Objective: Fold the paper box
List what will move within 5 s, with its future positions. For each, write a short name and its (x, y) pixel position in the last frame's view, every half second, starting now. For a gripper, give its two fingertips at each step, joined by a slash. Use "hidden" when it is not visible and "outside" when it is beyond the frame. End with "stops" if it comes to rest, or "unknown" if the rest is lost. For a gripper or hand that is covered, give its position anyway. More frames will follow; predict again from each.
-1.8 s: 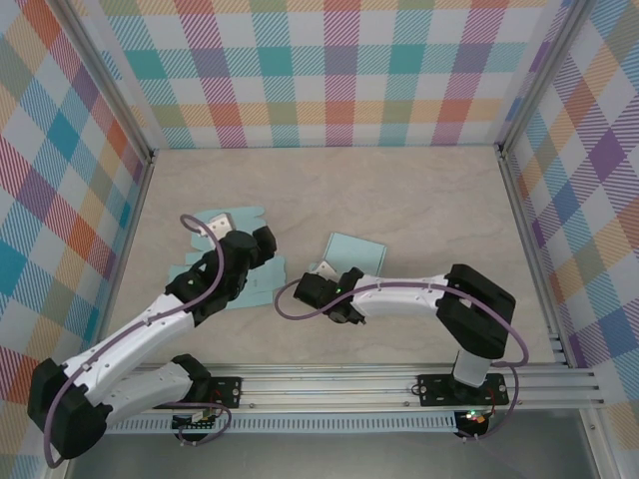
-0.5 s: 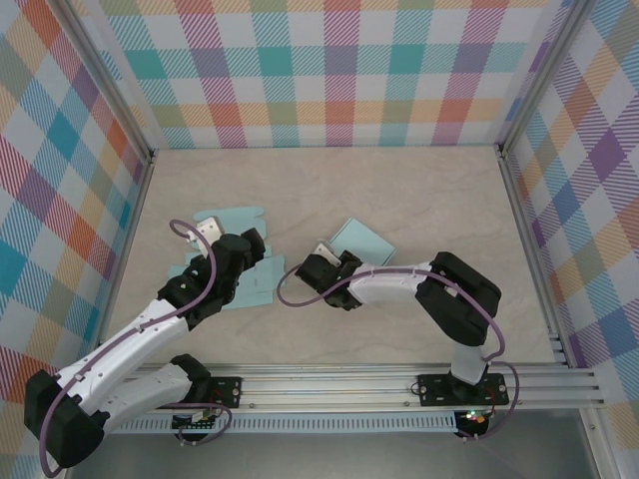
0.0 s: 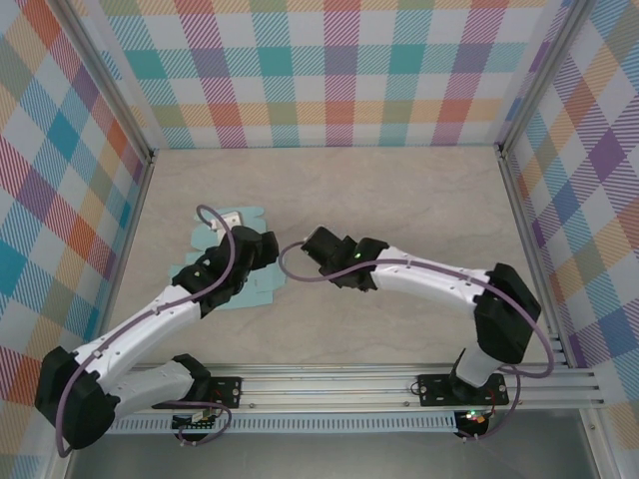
light blue folded paper box: hidden (351, 265) (345, 269) (340, 270) (340, 269) (341, 268) (342, 268) (344, 268) (344, 255) (342, 251) (340, 250)
robot's left gripper: (228, 247)/(264, 237) (275, 226)/(302, 231) (291, 219)/(308, 234) (300, 220)/(311, 237) (304, 228)/(311, 244) (309, 231)/(314, 247) (316, 240)/(318, 245) (319, 243)/(319, 243) (319, 231)/(319, 231) (314, 231)/(314, 231) (312, 231)/(312, 231)
robot's right gripper: (342, 256)/(343, 255) (352, 261)/(353, 261) (341, 263)/(345, 257) (337, 255)/(348, 244) (360, 252)/(378, 245) (369, 277)/(384, 274) (364, 274)/(375, 273) (372, 272)/(376, 272) (376, 252)/(379, 251) (376, 238)/(381, 237) (375, 236)/(382, 236)

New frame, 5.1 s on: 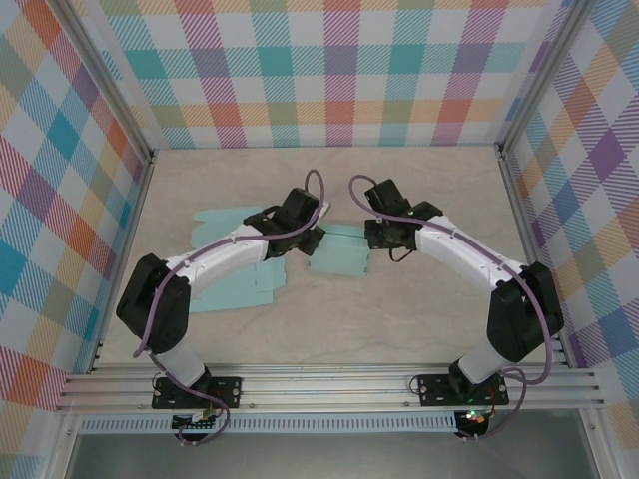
robot's right gripper: (375, 236)/(382, 236) (382, 224)/(394, 223) (375, 232)/(390, 229) (375, 233)/(388, 230) (375, 234)/(381, 233) (375, 234)/(383, 232) (377, 238)/(386, 236) stops

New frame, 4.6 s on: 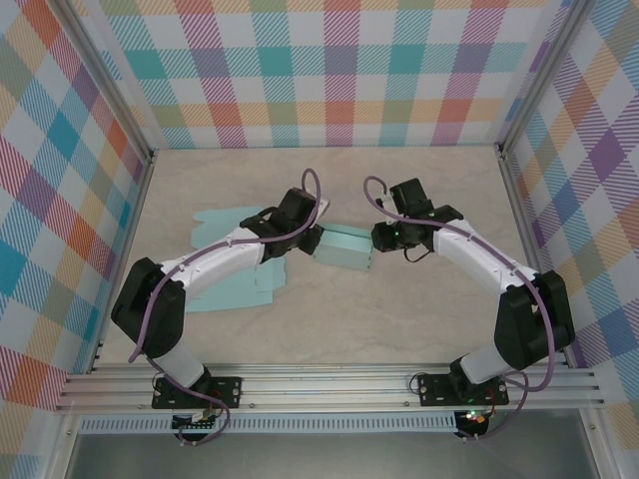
robot's left gripper: (311, 229)/(313, 230) (314, 229)/(314, 229) (316, 231)/(316, 231) (315, 231)/(315, 232) (315, 232)/(315, 232) (313, 233)/(314, 233) (312, 239)/(312, 239) (307, 234)/(319, 237) (297, 226)/(320, 227) (304, 230)/(319, 231) (308, 234)/(318, 234)

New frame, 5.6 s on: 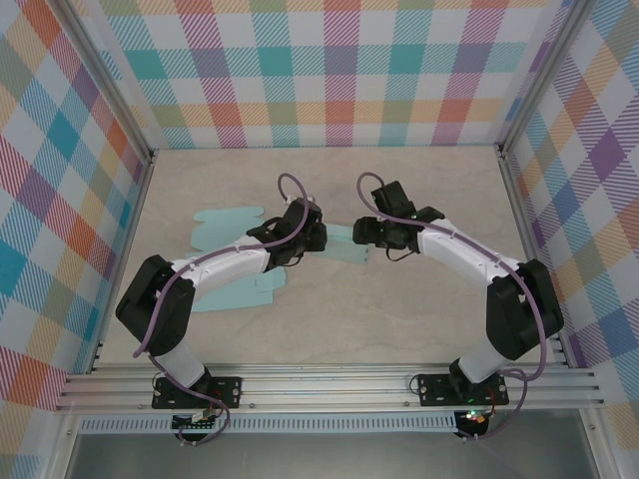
light blue folded paper box: (340, 243) (341, 243) (341, 241) (340, 239) (340, 239) (342, 241) (345, 240) (357, 237) (370, 233) (389, 230) (413, 228)
robot's left gripper: (309, 233)/(319, 232) (309, 233)/(317, 233) (308, 233)/(312, 232) (309, 230)/(309, 230) (292, 234)/(303, 234) (311, 210)/(333, 230) (325, 222)/(336, 249) (325, 231)/(329, 243) (339, 226)/(342, 240) (378, 220)/(379, 234) (398, 218)/(397, 236)
robot's right gripper: (360, 234)/(383, 236) (364, 237)/(373, 240) (368, 237)/(372, 238) (369, 236)/(371, 237) (369, 235)/(371, 236) (370, 235)/(374, 237) (369, 234)/(374, 236) (370, 237)/(376, 239) (391, 225)/(419, 230) (459, 226)/(500, 237) (462, 240)/(503, 251)

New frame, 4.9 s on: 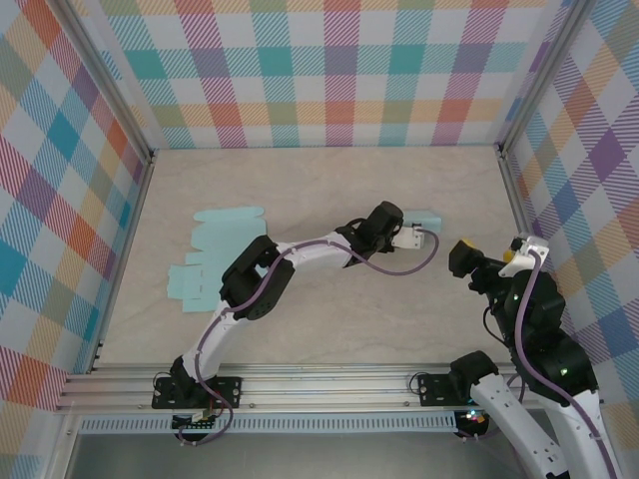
light blue flat box blank: (229, 261) (229, 261) (229, 261) (229, 261) (229, 261) (229, 261) (240, 259) (263, 256) (282, 256) stops
robot's left gripper: (398, 219)/(398, 232) (391, 221)/(390, 254) (343, 202)/(364, 234) (247, 234)/(287, 235) (182, 266)/(223, 250) (175, 271)/(215, 254) (183, 269)/(224, 255) (196, 248)/(233, 231) (202, 230)/(230, 213) (216, 230)/(239, 218) (227, 223)/(236, 219)
robot's right gripper: (462, 239)/(503, 251) (453, 237)/(494, 247) (429, 229)/(468, 236) (354, 249)/(380, 252) (289, 269)/(309, 269) (272, 269)/(285, 271) (276, 270)/(276, 270) (316, 254)/(316, 253) (337, 259)/(338, 259) stops

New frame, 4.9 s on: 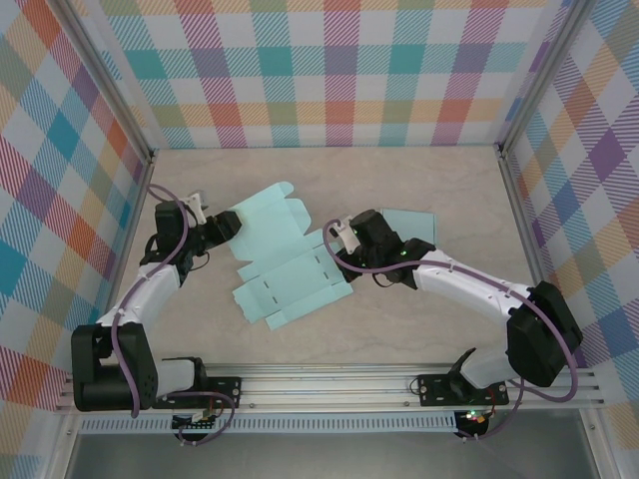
light blue flat box blank: (284, 257) (288, 258) (295, 242) (300, 222) (296, 221) (292, 221) (288, 221) (297, 213) (311, 204) (335, 197) (327, 212)
robot's left gripper: (226, 223)/(237, 218) (215, 219)/(238, 210) (288, 190)/(307, 216) (318, 194)/(324, 225) (314, 198)/(315, 209) (315, 204)/(315, 205) (290, 190)/(290, 191) (286, 181)/(286, 181) (283, 177)/(284, 178) (257, 132)/(281, 161) (282, 135)/(296, 166)
robot's right gripper: (337, 258)/(338, 257) (341, 255)/(342, 255) (345, 241)/(346, 240) (344, 228)/(345, 227) (342, 219)/(342, 218) (339, 218)/(346, 204) (378, 222)/(398, 206) (369, 218)/(377, 206) (361, 215)/(362, 215) (375, 215)/(375, 214) (370, 227)/(370, 227)

